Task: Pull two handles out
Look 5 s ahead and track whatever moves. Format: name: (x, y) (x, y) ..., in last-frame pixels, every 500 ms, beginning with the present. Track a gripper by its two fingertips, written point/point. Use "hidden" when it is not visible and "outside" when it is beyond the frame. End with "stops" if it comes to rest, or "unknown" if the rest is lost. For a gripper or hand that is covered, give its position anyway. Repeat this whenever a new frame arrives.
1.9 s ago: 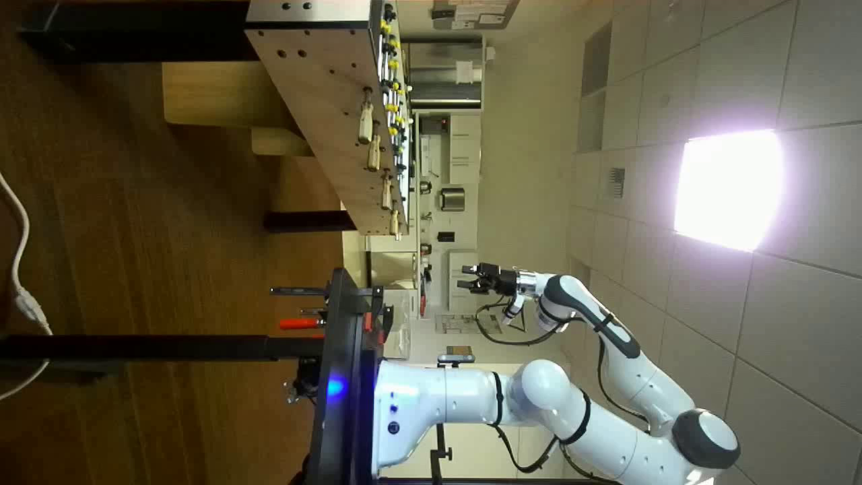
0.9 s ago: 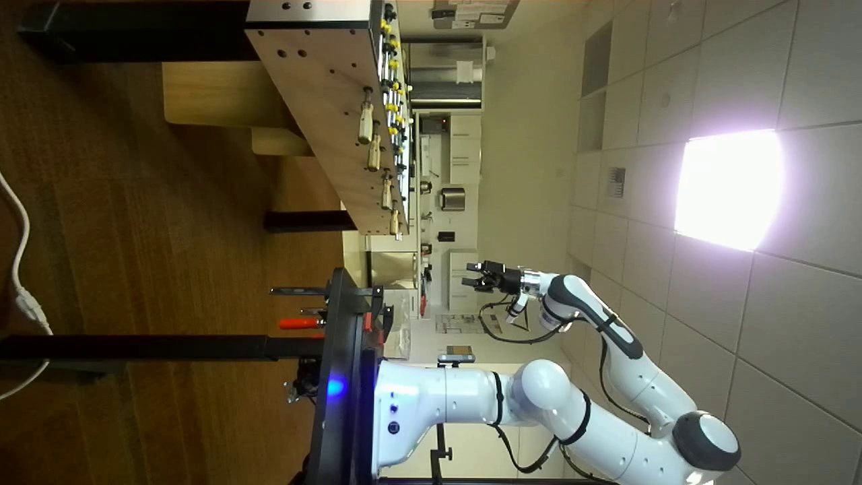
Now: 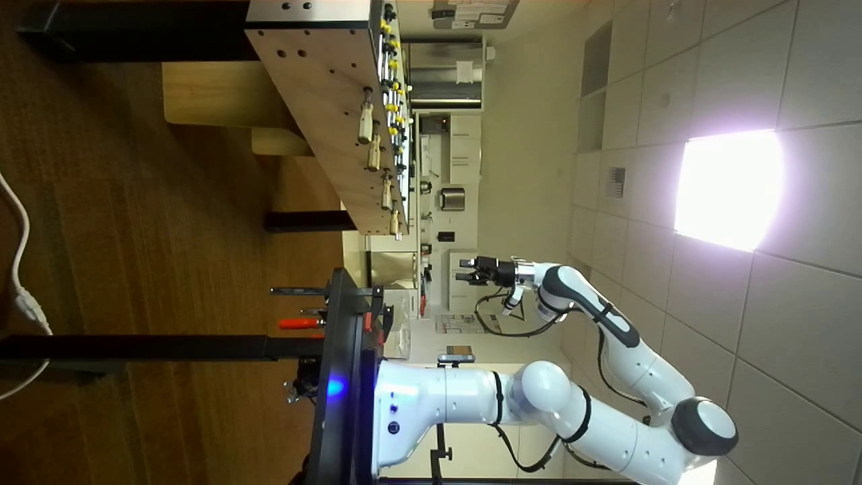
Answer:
gripper: (457, 275)/(460, 263) (456, 251)/(458, 242) (454, 225)/(456, 216) (448, 200)/(449, 191) (440, 179)/(441, 168) (432, 165)/(432, 151) (421, 152)/(421, 137) (410, 143)/(409, 127) (396, 141)/(395, 126) (391, 139)/(389, 124) (385, 140)/(383, 124)

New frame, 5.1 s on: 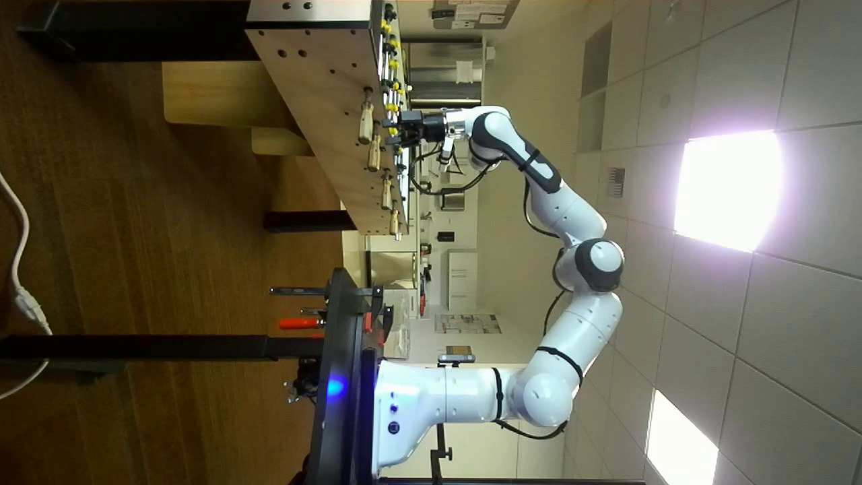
wooden foosball handle: (366, 123) (366, 123) (366, 123) (366, 123) (366, 123) (366, 123) (366, 124) (365, 130) (364, 142) (364, 153) (364, 166)
gripper: (385, 140)/(383, 124) (379, 140)/(377, 125) (371, 140)/(368, 125) (365, 139)/(362, 125) (360, 137)/(358, 130) (360, 138)/(358, 131) (360, 138)/(358, 131) (359, 145)/(358, 138) (359, 154)/(357, 147) (358, 168)/(356, 161) (357, 181)/(355, 175)

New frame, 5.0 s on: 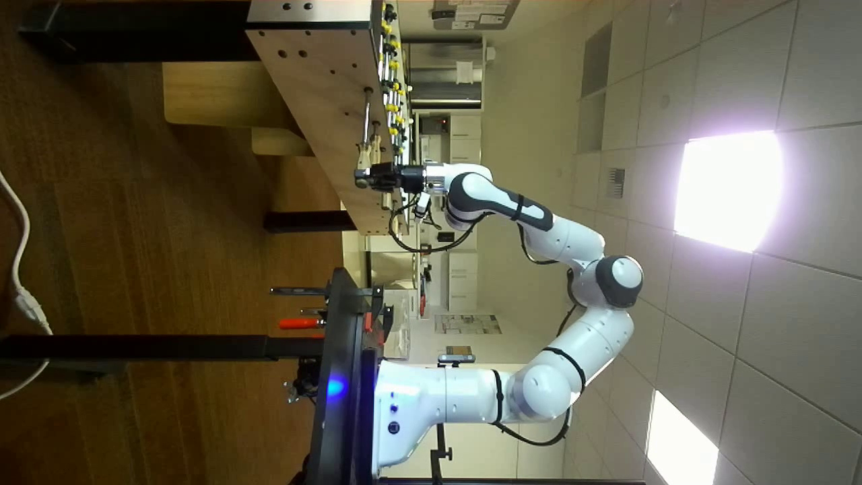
gripper: (357, 181)/(355, 175) (356, 191)/(354, 185) (358, 202)/(356, 194) (372, 214)/(368, 208) (410, 211)/(408, 205) (439, 191)/(440, 183) (439, 164)/(440, 154) (425, 153)/(424, 139) (412, 152)/(410, 138) (403, 156)/(400, 142) (395, 158)/(392, 143)

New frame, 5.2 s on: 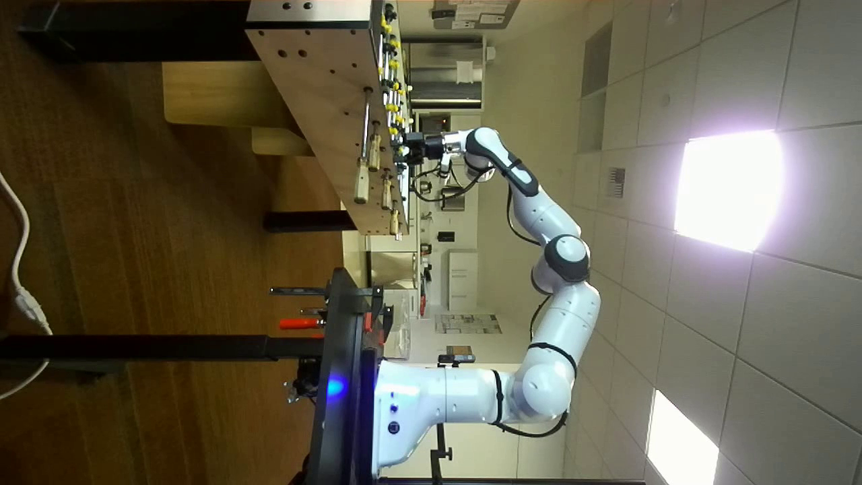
wooden foosball handle: (374, 154) (374, 154) (374, 154) (374, 154) (374, 154) (374, 154) (374, 154) (374, 160) (373, 177) (371, 201) (369, 236)
gripper: (393, 159)/(391, 145) (387, 162)/(385, 147) (380, 163)/(377, 150) (375, 166)/(372, 152) (370, 167)/(368, 158) (367, 165)/(366, 160) (367, 165)/(366, 160) (367, 172)/(366, 167) (366, 189)/(365, 184) (364, 212)/(363, 207) (362, 248)/(361, 244)

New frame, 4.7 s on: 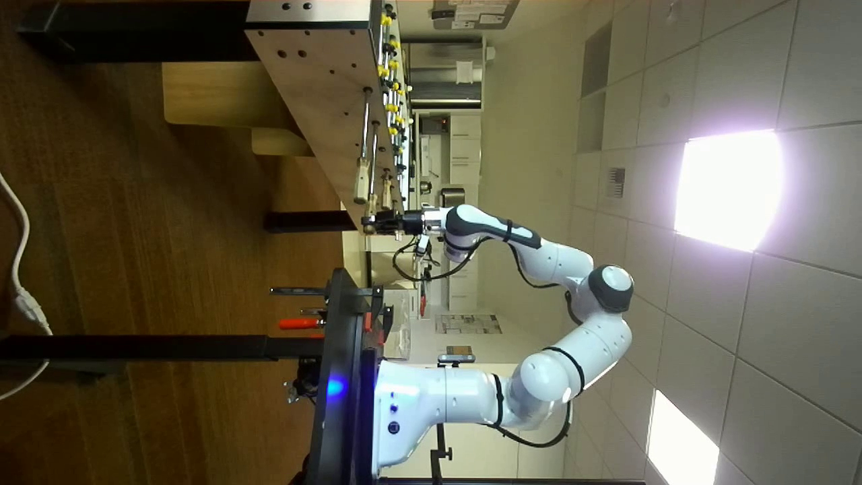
wooden foosball handle: (370, 216) (368, 252) (368, 261) stops
gripper: (363, 227)/(362, 223) (360, 267)/(360, 264) (360, 274)/(361, 271) (360, 277)/(361, 272) (366, 288)/(369, 279) (395, 267)/(396, 262) (426, 223)/(426, 219) (459, 196)/(462, 191) (491, 199)/(498, 192) (491, 207)/(501, 201) (490, 207)/(500, 200)

